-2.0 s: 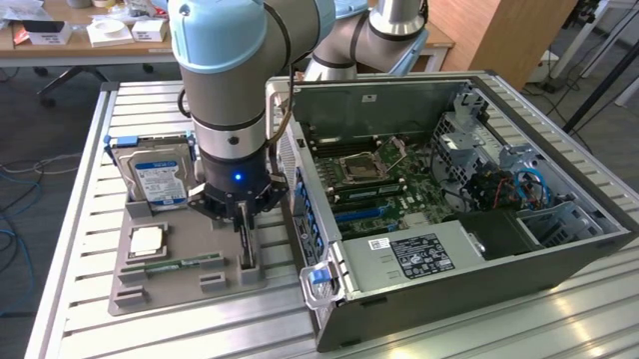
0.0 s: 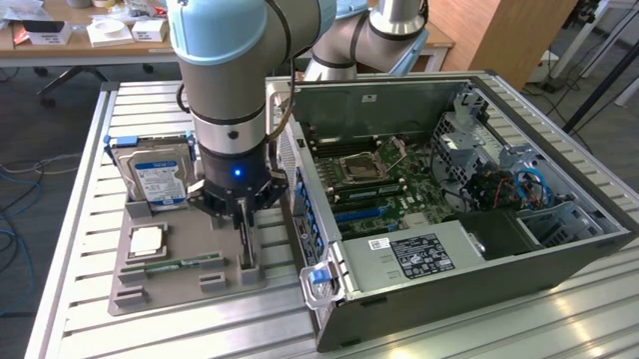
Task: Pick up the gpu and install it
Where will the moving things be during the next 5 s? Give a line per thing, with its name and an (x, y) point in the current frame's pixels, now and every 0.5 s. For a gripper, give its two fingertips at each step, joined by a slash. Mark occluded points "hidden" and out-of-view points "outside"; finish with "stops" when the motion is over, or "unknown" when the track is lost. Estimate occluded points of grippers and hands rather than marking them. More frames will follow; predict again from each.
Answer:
graphics card: (245, 223) (244, 216) (242, 207) (241, 197) (240, 186) (239, 174) (239, 161) (238, 149) (237, 136) (235, 108) (240, 108)
gripper: (248, 223)/(237, 225) (247, 217)/(236, 219) (247, 208)/(235, 210) (246, 198)/(234, 200) (245, 187)/(233, 189) (244, 175)/(232, 177) (244, 163)/(230, 165) (243, 149)/(229, 151) (242, 135)/(227, 136) (240, 108)/(224, 109) (244, 108)/(228, 109)

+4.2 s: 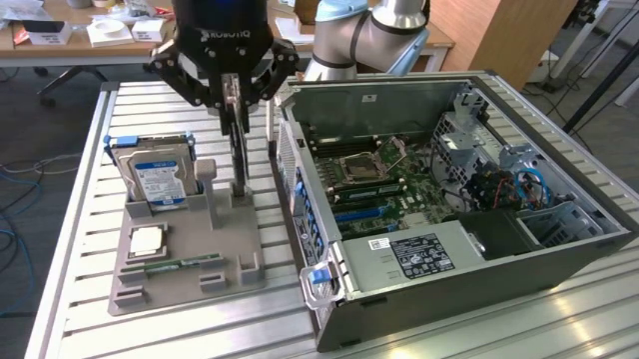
graphics card: (237, 131) (237, 108) (244, 107) (254, 107) (267, 106) (280, 105) (293, 105) (306, 104) (320, 103) (332, 102) (345, 101)
gripper: (241, 129)/(227, 130) (241, 108)/(225, 109) (247, 107)/(232, 109) (259, 107)/(244, 108) (271, 106)/(256, 107) (283, 105)/(269, 106) (294, 104)/(280, 105) (305, 103)/(292, 104) (318, 102)/(304, 103) (332, 101)/(318, 102) (345, 100)/(332, 101)

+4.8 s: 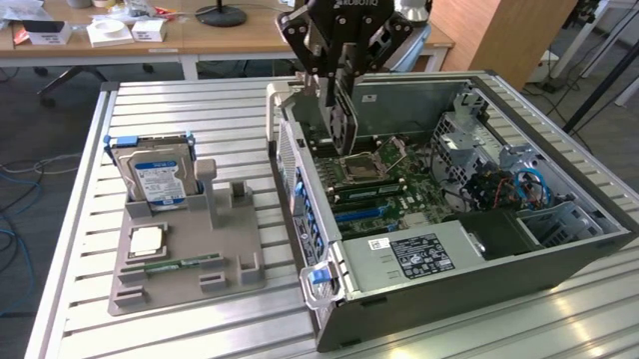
graphics card: (339, 102) (353, 101) (367, 101) (382, 100) (396, 99) (407, 99) (416, 98) (425, 97) (433, 97) (437, 97) (440, 97)
gripper: (340, 101)/(327, 102) (353, 100)/(341, 101) (368, 99)/(355, 99) (381, 98)/(369, 98) (394, 97)/(382, 97) (406, 96)/(394, 96) (417, 95)/(406, 96) (427, 94)/(416, 95) (436, 93)/(425, 94) (443, 93)/(432, 94) (446, 93)/(435, 93)

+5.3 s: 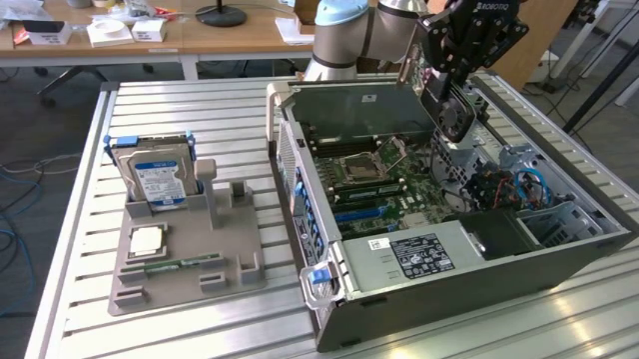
graphics card: (442, 97) (442, 97) (442, 97) (441, 97) (440, 97) (437, 96) (435, 96) (433, 96) (431, 96) stops

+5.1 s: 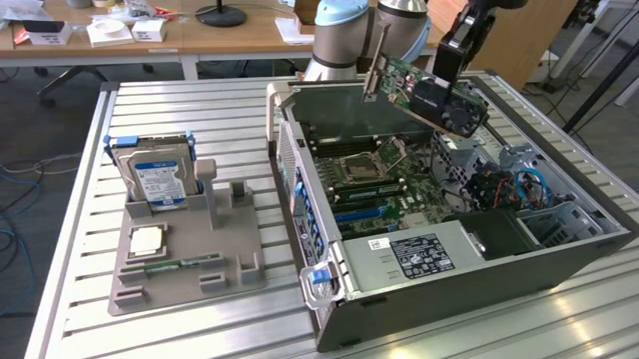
graphics card: (426, 96) (425, 96) (424, 97) (422, 98) (421, 98) (420, 99) (419, 100) stops

